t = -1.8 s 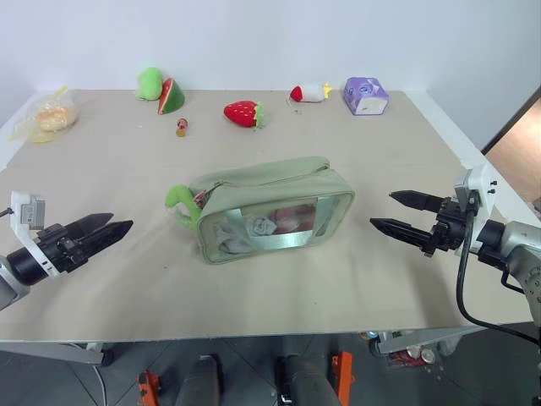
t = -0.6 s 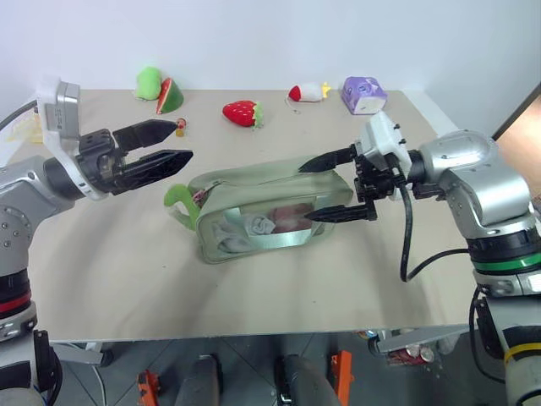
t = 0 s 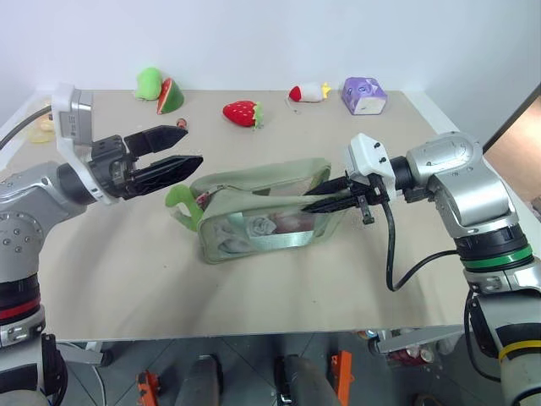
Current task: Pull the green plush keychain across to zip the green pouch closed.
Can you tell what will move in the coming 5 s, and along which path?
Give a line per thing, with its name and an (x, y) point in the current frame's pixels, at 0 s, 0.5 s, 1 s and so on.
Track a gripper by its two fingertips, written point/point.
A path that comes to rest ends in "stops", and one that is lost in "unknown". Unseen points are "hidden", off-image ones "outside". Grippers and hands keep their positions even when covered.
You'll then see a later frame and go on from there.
green zippered pouch: (268, 210) (269, 209) (271, 199) (268, 190) (264, 191) (262, 195) stops
green plush keychain: (185, 206) (185, 205) (188, 186) (187, 171) (184, 172) (181, 178) stops
left gripper: (188, 131)/(204, 159) (180, 124)/(198, 151) (155, 109)/(169, 125) (145, 105)/(158, 116) (154, 121)/(168, 136) (164, 147)/(179, 169) (158, 168)/(173, 188) (150, 179)/(166, 196) (152, 177)/(170, 187) (160, 179)/(179, 186) (178, 187)/(190, 193)
right gripper: (303, 195)/(301, 210) (306, 195)/(301, 206) (307, 175)/(300, 187) (303, 163)/(295, 176) (292, 160)/(288, 187) (324, 151)/(319, 188) (338, 160)/(331, 192) (334, 175)/(324, 193) (330, 180)/(324, 190) (327, 185)/(324, 189) (328, 188)/(325, 191)

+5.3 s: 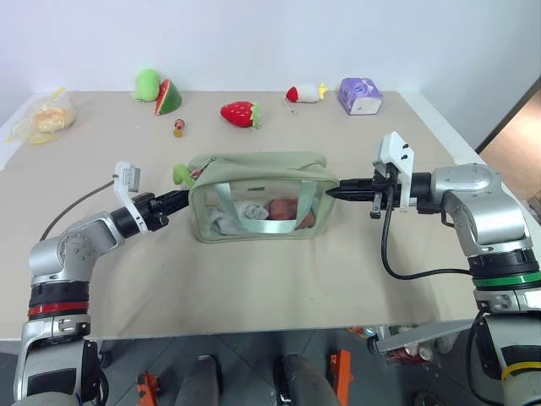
green plush keychain: (185, 178) (195, 157) (207, 131) (235, 134) (254, 156) (240, 152) (229, 149) (227, 149) (227, 149) (226, 152) (225, 154)
left gripper: (190, 192)/(194, 196) (197, 164)/(200, 168) (205, 129)/(208, 133) (232, 121)/(238, 133) (238, 124)/(254, 150) (221, 116)/(239, 142) (206, 109)/(227, 135) (195, 122)/(214, 144) (170, 169)/(183, 191) (183, 181)/(191, 194) (197, 192)/(200, 197)

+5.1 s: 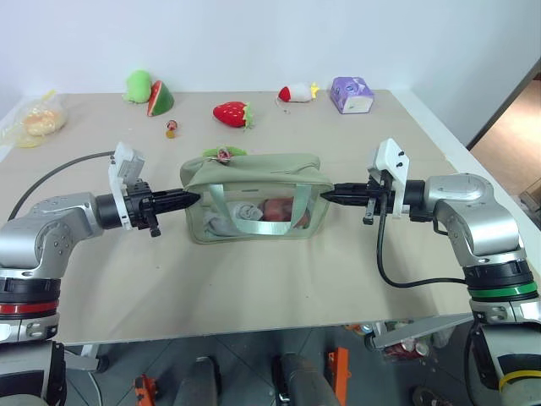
green plush keychain: (225, 155) (224, 157) (225, 158) (226, 158) (225, 160) (225, 166) (225, 171) (227, 165) (233, 145) (257, 127) (315, 130)
right gripper: (323, 192)/(320, 195) (350, 159)/(340, 174) (350, 112)/(334, 139) (292, 102)/(281, 130) (260, 124)/(256, 151) (244, 141)/(246, 163) (229, 158)/(236, 175) (227, 160)/(233, 169) (240, 141)/(239, 148) (267, 123)/(265, 131) (325, 126)/(323, 134)

